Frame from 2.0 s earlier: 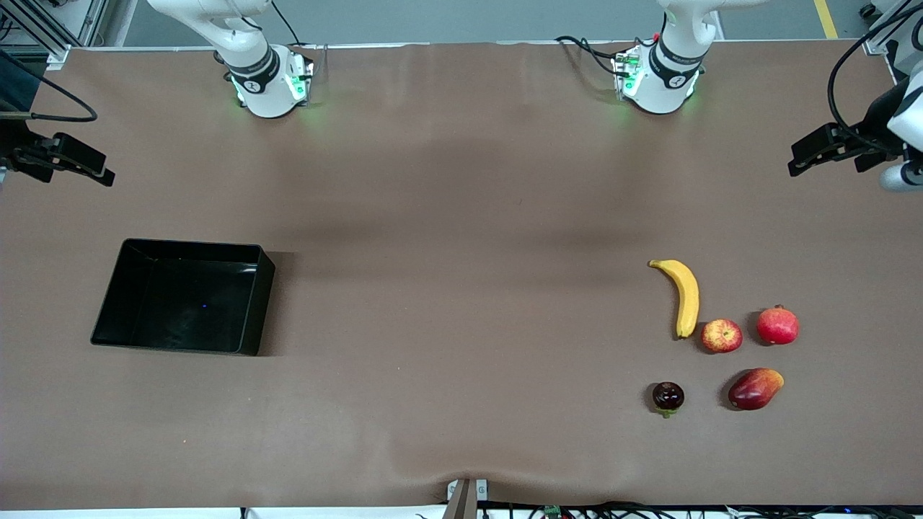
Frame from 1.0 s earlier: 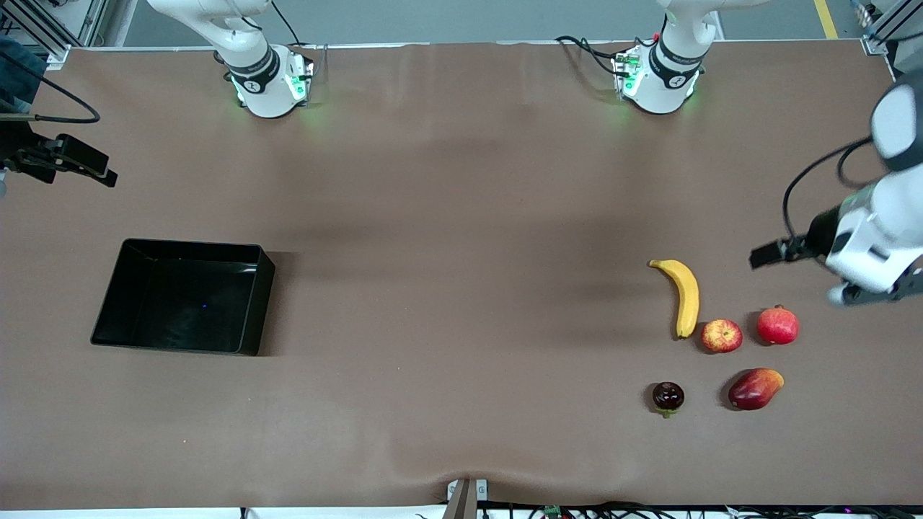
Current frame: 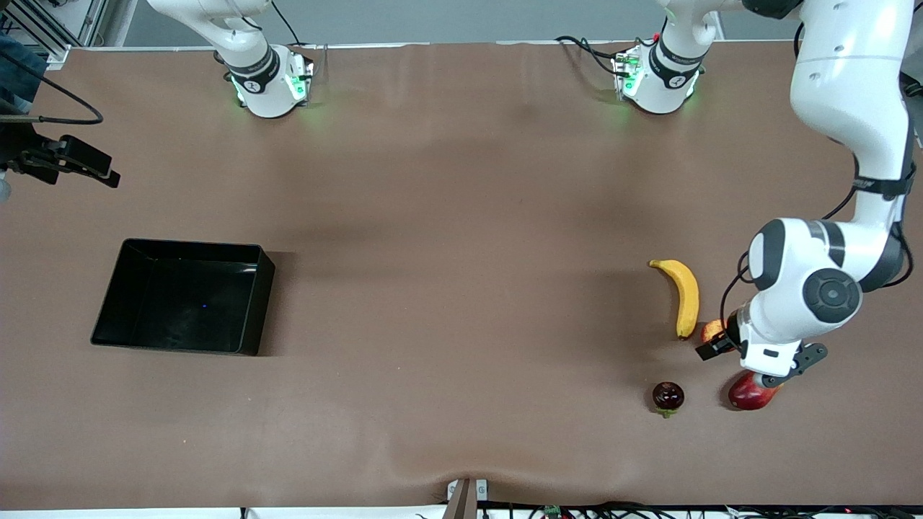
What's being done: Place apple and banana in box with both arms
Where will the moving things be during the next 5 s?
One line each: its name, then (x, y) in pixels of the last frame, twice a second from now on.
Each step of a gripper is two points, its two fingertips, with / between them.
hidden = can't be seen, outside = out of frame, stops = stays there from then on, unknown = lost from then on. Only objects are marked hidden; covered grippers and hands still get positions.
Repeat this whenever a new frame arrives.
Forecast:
black box: (183, 296) (183, 296) (183, 296) (183, 296) (183, 296) (183, 296) (187, 298) (206, 292) (308, 289) (429, 271) (487, 257)
red-yellow apple: (721, 336) (721, 336) (721, 336) (721, 336) (721, 336) (721, 336) (724, 334) (744, 315) (736, 277) (652, 256) (570, 262)
robot's left gripper: (704, 351)/(738, 329) (711, 354)/(744, 332) (723, 347)/(756, 325) (722, 349)/(755, 327) (718, 351)/(749, 328) (710, 348)/(740, 326) (711, 346)/(735, 327) (734, 328)/(763, 309) (726, 292)/(757, 272) (642, 271)/(673, 251) (557, 275)/(585, 255)
robot's right gripper: (59, 179)/(115, 182) (53, 195)/(107, 201) (59, 246)/(105, 258) (72, 278)/(111, 286) (91, 300)/(128, 301) (114, 303)/(134, 303) (121, 308)/(122, 308) (138, 310)/(139, 310) (240, 305)/(241, 305) (353, 281)/(355, 281) (419, 263)/(422, 263)

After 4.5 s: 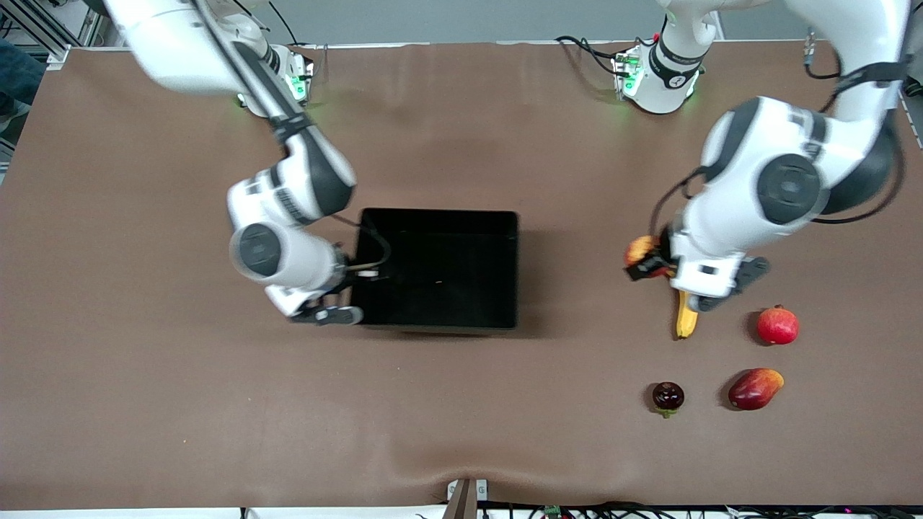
black box: (437, 270) (490, 257) stops
red-yellow apple: (646, 255) (565, 262) (537, 253) (526, 252) hidden (526, 252) stops
yellow banana: (682, 294) (682, 294) (682, 294) (682, 294) (682, 294) (682, 294) hidden (682, 294) (682, 293) (667, 286) (587, 263)
robot's left gripper: (635, 271)/(666, 250) (555, 276)/(583, 256) (527, 268)/(552, 248) (512, 262)/(536, 242) (512, 270)/(540, 247) (559, 298)/(593, 270) (656, 296)/(694, 275) (679, 293)/(715, 282) (681, 295)/(709, 288) (672, 285)/(688, 282) (578, 258)/(596, 253)
robot's right gripper: (360, 279)/(362, 279) (420, 263)/(422, 263) (407, 269)/(434, 270) (357, 280)/(400, 283) (226, 288)/(272, 286) (78, 237)/(128, 237) (39, 181)/(91, 185) (56, 168)/(108, 175) (49, 181)/(107, 186) stops

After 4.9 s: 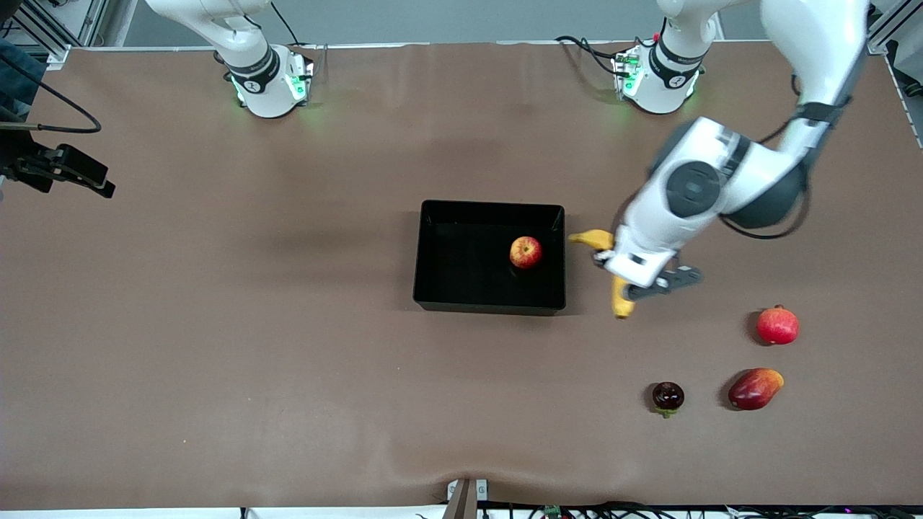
yellow banana: (611, 267) (503, 249) (474, 257) (472, 260) (469, 262) stops
robot's left gripper: (606, 264)/(624, 259) (500, 245)/(517, 239) (471, 251)/(486, 245) (462, 268)/(484, 258) (509, 314)/(547, 291) (705, 282)/(755, 261) (770, 227)/(833, 213) (795, 191)/(861, 180) (798, 159)/(864, 150) (808, 156)/(874, 148) (814, 156)/(880, 148)

